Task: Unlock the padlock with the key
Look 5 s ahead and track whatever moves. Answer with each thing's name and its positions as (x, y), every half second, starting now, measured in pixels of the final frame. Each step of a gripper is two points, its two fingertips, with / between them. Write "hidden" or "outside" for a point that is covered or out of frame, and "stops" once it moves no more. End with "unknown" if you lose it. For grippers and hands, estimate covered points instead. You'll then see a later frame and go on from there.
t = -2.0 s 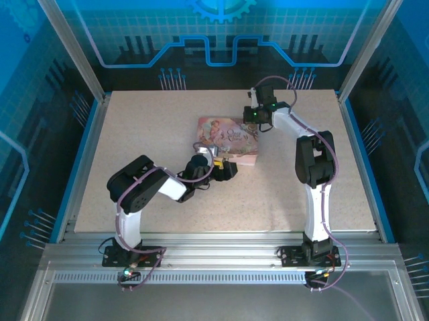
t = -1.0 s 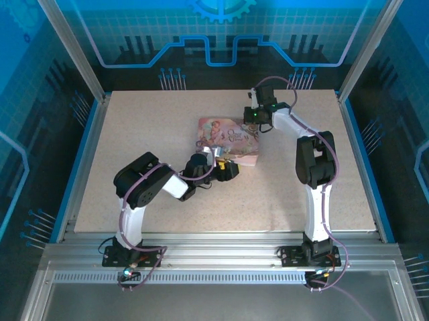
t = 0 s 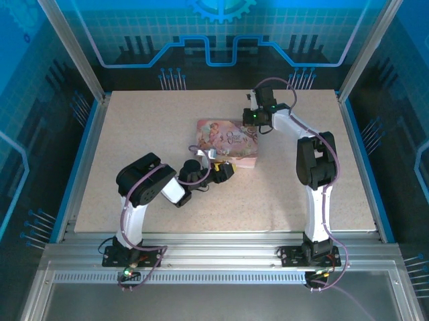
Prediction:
pink illustrated box: (227, 143) (227, 143) (228, 143) (227, 143) (226, 143) (225, 143) (225, 143) (227, 144) (231, 145) (233, 146) (236, 143)
robot's left gripper: (227, 165)/(235, 166) (231, 165)/(239, 166) (231, 166)/(237, 166) (232, 168)/(239, 168) (230, 166)/(235, 166) (226, 166)/(230, 166) (225, 167)/(226, 167) (226, 169)/(228, 169) (228, 171)/(230, 171) (232, 171)/(234, 171) (240, 167)/(241, 166)
robot's right gripper: (245, 120)/(245, 120) (245, 119)/(246, 119) (245, 120)/(246, 120) (245, 120)/(245, 120) (245, 120)/(245, 120) (244, 121)/(245, 121) (244, 121)/(245, 121) (250, 123)/(250, 123) (263, 124)/(263, 124) (279, 123)/(279, 123) (267, 144)/(267, 144)

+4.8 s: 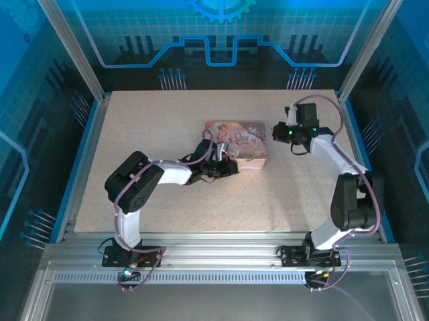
robot's left gripper: (237, 170)/(238, 169) (241, 165)/(242, 164) (242, 163)/(243, 162) (242, 163)/(243, 162) (242, 162)/(243, 161) (242, 162)/(243, 161) (242, 161)/(243, 161) (243, 160)/(244, 159) stops
robot's right gripper: (274, 132)/(274, 132) (263, 149)/(263, 150) (259, 163)/(259, 163) (256, 174)/(257, 174) (249, 173)/(249, 173) (246, 173)/(246, 173) (246, 170)/(246, 171) (246, 169)/(246, 169) stops

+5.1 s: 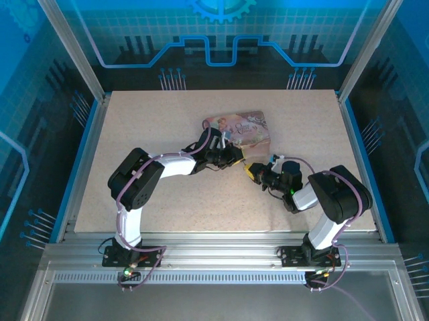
pink illustrated box: (237, 137) (237, 137) (237, 136) (236, 135) (234, 133) (230, 131) (229, 130) (229, 130) (229, 130) (229, 130) (235, 139)
small brass padlock: (242, 159) (243, 159) (243, 159) (242, 157) (241, 155) (237, 153) (237, 152) (237, 151) (236, 152) (235, 152) (238, 162)
small metal key: (245, 165) (245, 165) (245, 164) (245, 163) (243, 160) (241, 157) (240, 156) (240, 156) (239, 156) (239, 156) (240, 166)
robot's left gripper: (243, 158)/(244, 157) (243, 158)/(244, 157) (243, 158)/(244, 157) (242, 156)/(244, 155) (242, 154)/(243, 153) (238, 152)/(239, 150) (237, 150)/(238, 149) (239, 151)/(240, 150) (238, 151)/(239, 150) (237, 151)/(238, 150) (240, 162)/(241, 161)
robot's right gripper: (246, 167)/(246, 167) (246, 167)/(246, 167) (246, 166)/(246, 167) (245, 165)/(245, 165) (244, 162)/(244, 163) (241, 159)/(241, 159) (239, 157)/(239, 158) (240, 156)/(240, 156) (239, 155)/(239, 155) (238, 155)/(238, 156) (248, 156)/(248, 161)

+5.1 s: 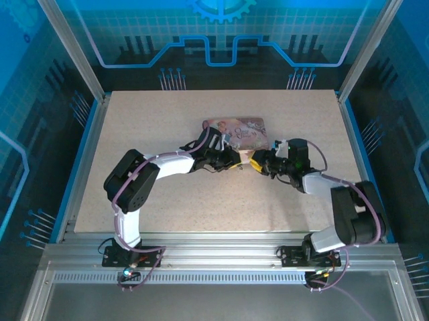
robot's right gripper: (249, 157)/(251, 162) (252, 173)/(258, 176) (243, 173)/(251, 174) (239, 170)/(246, 169) (238, 170)/(244, 169) (240, 170)/(241, 170) (237, 170)/(244, 170) (238, 169)/(245, 168) (241, 168)/(241, 168) (240, 170)/(240, 170) (239, 173)/(239, 173)

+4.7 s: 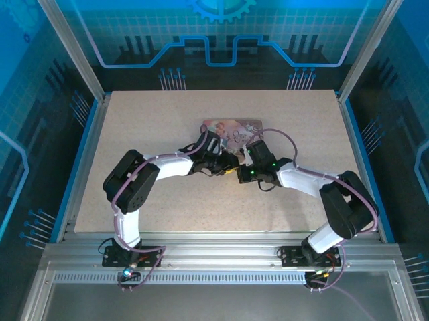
robot's left gripper: (235, 169)/(239, 166) (233, 167)/(238, 164) (231, 168)/(235, 165) (229, 168)/(234, 165) (217, 164)/(223, 160) (208, 160)/(215, 155) (200, 166)/(210, 160) (199, 178)/(216, 171) (199, 179)/(215, 172) (198, 184)/(215, 178) (198, 184)/(215, 178)

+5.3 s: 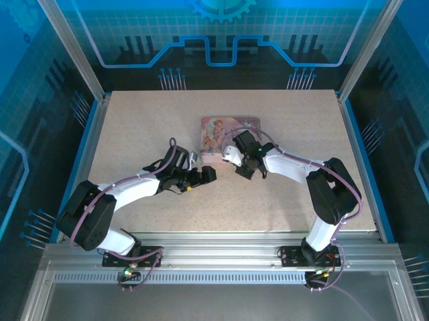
robot's left gripper: (198, 184)/(215, 178) (198, 185)/(215, 179) (198, 185)/(215, 179) (198, 185)/(215, 179) (198, 185)/(215, 179) (196, 186)/(214, 180) (189, 186)/(207, 180) (187, 186)/(206, 181) (189, 183)/(207, 178) stops
robot's right gripper: (242, 166)/(243, 166) (240, 165)/(240, 165) (238, 164)/(238, 164) (233, 163)/(233, 163) (231, 163)/(231, 163) (224, 167)/(224, 167) (229, 166)/(229, 165) (252, 159)/(252, 159) (291, 157)/(291, 157) (293, 162)/(294, 162) (287, 163)/(296, 161)

